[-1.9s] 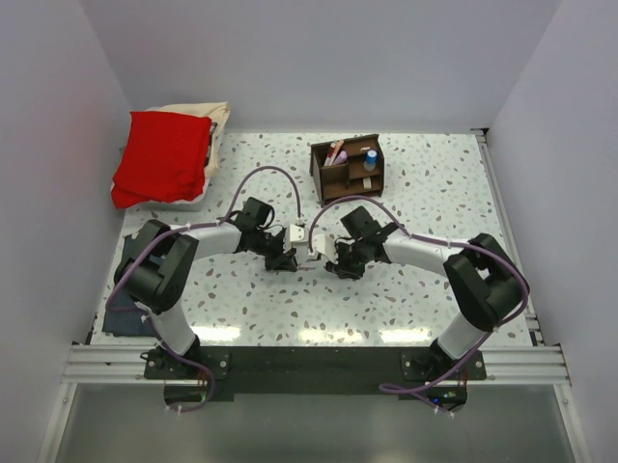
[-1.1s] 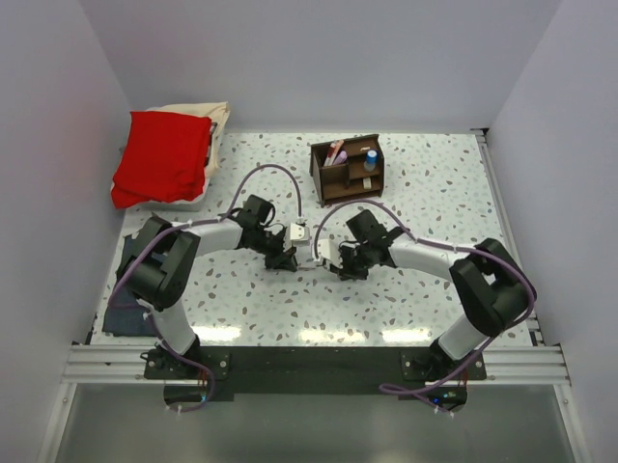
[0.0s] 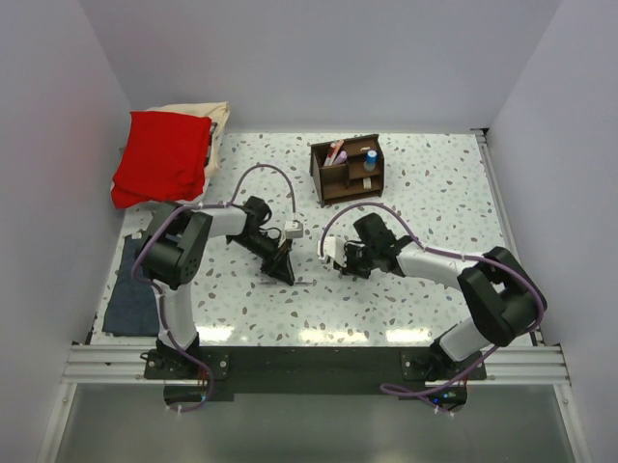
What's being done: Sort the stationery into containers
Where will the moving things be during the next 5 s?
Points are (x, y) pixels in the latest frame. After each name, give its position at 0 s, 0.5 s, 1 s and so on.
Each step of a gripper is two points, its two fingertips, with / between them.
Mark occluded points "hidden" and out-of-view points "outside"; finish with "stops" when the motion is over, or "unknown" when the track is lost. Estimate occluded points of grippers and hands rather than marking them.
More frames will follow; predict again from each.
thin purple pen: (288, 283) (277, 275) (275, 263) (272, 264) (271, 262) (279, 268) (286, 281) stops
robot's left gripper: (294, 280)/(293, 282) (285, 266)/(286, 272) (277, 256)/(280, 263) (276, 256)/(278, 263) (275, 260)/(275, 261) (285, 263)/(285, 263) (293, 282)/(293, 282) (289, 279)/(289, 280) stops
robot's right gripper: (342, 271)/(342, 271) (342, 272)/(342, 271) (342, 270)/(342, 270) (341, 268)/(341, 267) (341, 268)/(341, 268) (335, 255)/(335, 255) (331, 265)/(331, 264) (320, 270)/(320, 270) (318, 278)/(318, 278) (312, 272)/(312, 272) (313, 271)/(313, 271)

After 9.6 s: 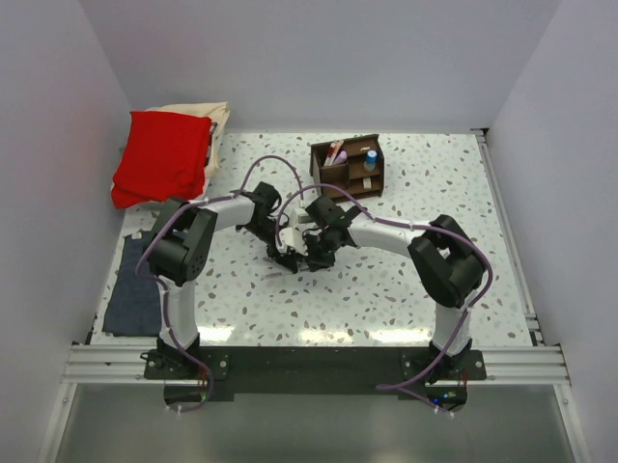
thin purple pen: (291, 272) (290, 273) (289, 273) (287, 274) (283, 275) (283, 280) (283, 281) (282, 283) (281, 284) (281, 286) (274, 280)
robot's left gripper: (297, 270)/(297, 270) (298, 270)/(298, 270) (298, 270)/(298, 270) (293, 273)/(293, 273) (288, 275)/(288, 276) (288, 279)/(288, 280) (287, 279)/(287, 280) (288, 283)/(288, 283) (289, 284)/(289, 285) (290, 285)/(290, 285) (278, 279)/(278, 279)
robot's right gripper: (310, 270)/(310, 268) (309, 270)/(309, 270) (309, 271)/(309, 271) (315, 273)/(315, 269) (332, 265)/(332, 257) (321, 279)/(321, 269) (315, 274)/(316, 264) (319, 277)/(320, 268) (331, 270)/(332, 260) (325, 280)/(323, 271) (319, 282)/(317, 274)

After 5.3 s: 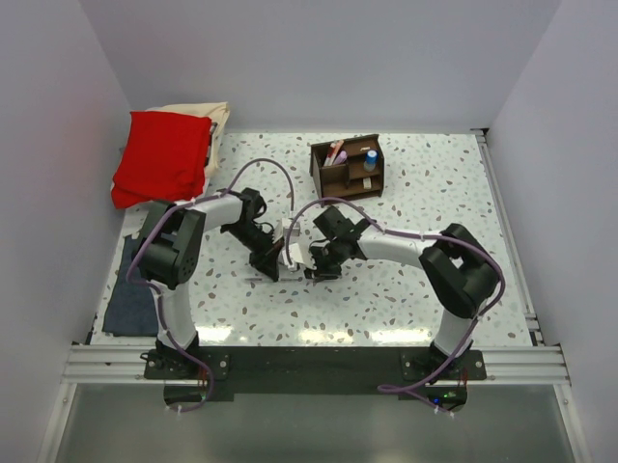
robot's left gripper: (278, 278)/(278, 278) (279, 278)/(279, 278) (280, 275)/(280, 275) (280, 276)/(280, 276) (283, 274)/(283, 274) (289, 271)/(289, 271) (288, 273)/(289, 273) (284, 273)/(285, 277) (279, 272)/(281, 278) stops
robot's right gripper: (315, 281)/(313, 274) (309, 276)/(309, 276) stops

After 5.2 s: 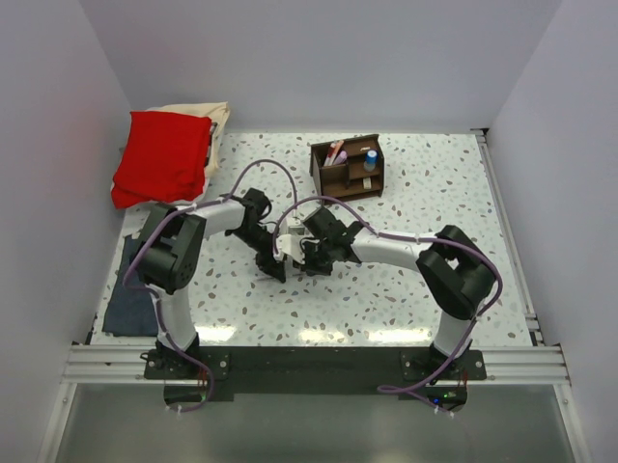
thin purple pen: (284, 277) (284, 280) (282, 292) (281, 300) (281, 300) (281, 300) (281, 298) (280, 297) (278, 296) (273, 296) (267, 287)
robot's left gripper: (284, 277)/(285, 282) (285, 280)/(285, 284) (283, 295)/(284, 296) (280, 301)/(281, 302) (281, 301)/(281, 301) (282, 301)/(282, 301) (282, 299)/(283, 299) (282, 297)/(283, 297) (283, 295)/(284, 295) (279, 297)/(280, 297) (271, 294)/(272, 293)
robot's right gripper: (309, 272)/(309, 272) (309, 272)/(309, 271) (308, 263)/(308, 263) (317, 282)/(316, 272) (312, 291)/(310, 280) (305, 296)/(302, 286) (298, 294)/(297, 291) (297, 291)/(297, 291) (294, 291)/(294, 291) (287, 291)/(287, 291) (281, 290)/(281, 290)

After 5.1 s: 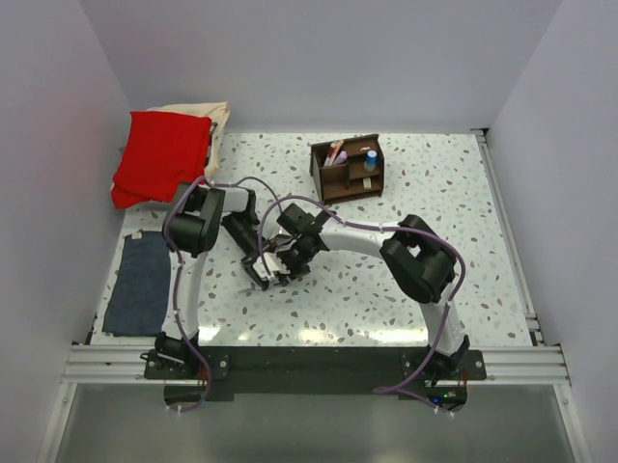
thin purple pen: (265, 285) (266, 289) (271, 285) (279, 246) (296, 185) (303, 153) (303, 153) (303, 152) (299, 151) (313, 150) (323, 151)
robot's left gripper: (268, 287)/(269, 287) (270, 290)/(271, 290) (277, 283)/(278, 283) (279, 250)/(279, 251) (299, 179)/(300, 181) (306, 152)/(307, 153) (307, 152)/(307, 153) (307, 152)/(307, 153) (304, 148)/(309, 158) (253, 151)/(266, 161) (250, 161)/(264, 171)
robot's right gripper: (279, 287)/(279, 286) (278, 286)/(278, 286) (290, 288)/(284, 275) (325, 209)/(330, 190) (320, 182)/(333, 173) (309, 149)/(321, 143) (300, 149)/(308, 144) (302, 146)/(303, 145) (297, 145)/(298, 144) (318, 137)/(320, 136) (324, 145)/(325, 144)

